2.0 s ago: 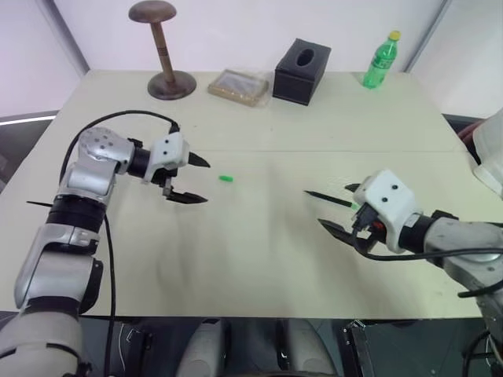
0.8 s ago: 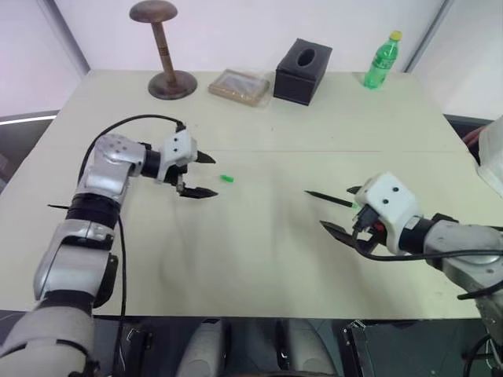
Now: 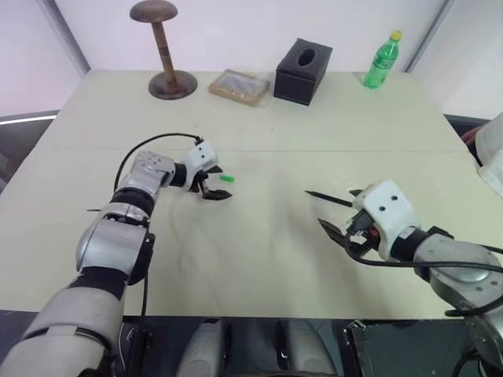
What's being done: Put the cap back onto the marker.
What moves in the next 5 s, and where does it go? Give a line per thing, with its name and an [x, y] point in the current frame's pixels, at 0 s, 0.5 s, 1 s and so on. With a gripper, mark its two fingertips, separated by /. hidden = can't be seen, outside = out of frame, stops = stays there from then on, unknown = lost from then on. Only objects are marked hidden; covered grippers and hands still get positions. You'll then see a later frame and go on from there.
green marker cap: [226, 178] [229, 180] [231, 180] [235, 181] [243, 178] [251, 173] [246, 171] [237, 174] [244, 179] [252, 184] [264, 187]
left gripper: [223, 171]/[233, 196] [227, 177]/[232, 190] [229, 177]/[234, 189] [238, 179]/[241, 187] [246, 177]/[247, 182] [255, 170]/[255, 177] [249, 169]/[250, 176] [240, 172]/[241, 179] [248, 177]/[249, 183] [256, 182]/[257, 188] [268, 185]/[268, 190]
right gripper: [348, 191]/[317, 218] [355, 191]/[322, 218] [356, 191]/[323, 218] [359, 190]/[325, 216] [365, 192]/[333, 217] [372, 196]/[344, 219] [357, 188]/[337, 212] [339, 185]/[325, 209] [338, 192]/[329, 207] [337, 200]/[333, 206] [335, 191]/[332, 197]

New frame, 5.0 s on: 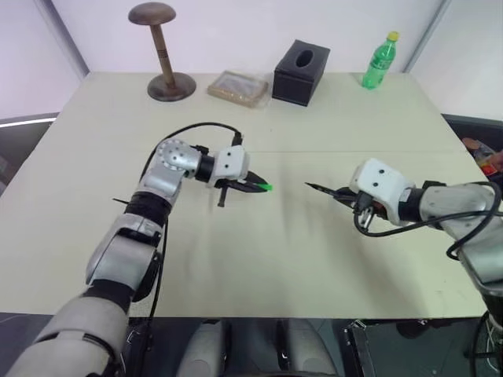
green marker cap: [264, 187] [269, 182] [273, 182] [273, 183] [273, 184] [272, 184] [272, 185] [272, 186] [275, 187] stops
black marker: [335, 194] [318, 193] [312, 192] [312, 192] [312, 192] [311, 193] [311, 194] [310, 195] [309, 196] [307, 197] [305, 199]
left gripper: [268, 185]/[268, 190] [274, 180]/[274, 186] [278, 179]/[278, 186] [278, 180]/[278, 187] [277, 181]/[277, 188] [277, 182]/[277, 188] [277, 182]/[276, 189] [277, 183]/[276, 190] [280, 184]/[279, 191] stops
right gripper: [335, 191]/[332, 197] [319, 190]/[317, 197] [314, 189]/[311, 196] [314, 189]/[311, 196] [314, 189]/[311, 196] [313, 190]/[311, 197] [312, 192]/[310, 198] [312, 193]/[309, 199] [310, 194]/[308, 200] [309, 195]/[307, 201] [307, 196]/[305, 203]

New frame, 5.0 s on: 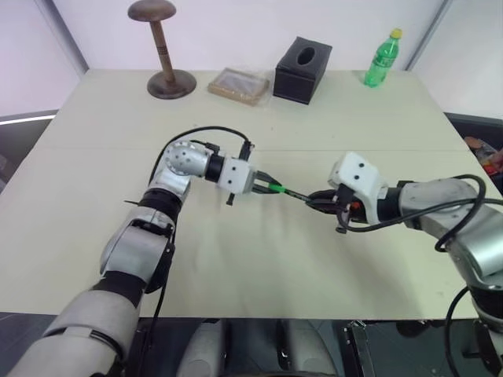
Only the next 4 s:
green marker cap: [276, 188] [274, 197] [275, 195] [271, 193] [268, 193] [270, 193] [312, 186] [358, 183] [368, 191]
black marker: [305, 199] [303, 207] [304, 205] [299, 203] [297, 203] [297, 203] [332, 200] [369, 201] [376, 209]
left gripper: [282, 186]/[281, 192] [281, 196]/[278, 201] [281, 193]/[278, 199] [280, 189]/[276, 200] [285, 182]/[275, 208] [284, 177]/[270, 212] [260, 158]/[263, 195] [247, 160]/[258, 194] [244, 172]/[255, 204]
right gripper: [307, 196]/[305, 203] [307, 205]/[304, 211] [306, 202]/[303, 209] [301, 201]/[298, 207] [298, 200]/[295, 206] [298, 200]/[296, 207] [334, 199]/[330, 203] [369, 199]/[365, 202] [376, 205]/[372, 208]

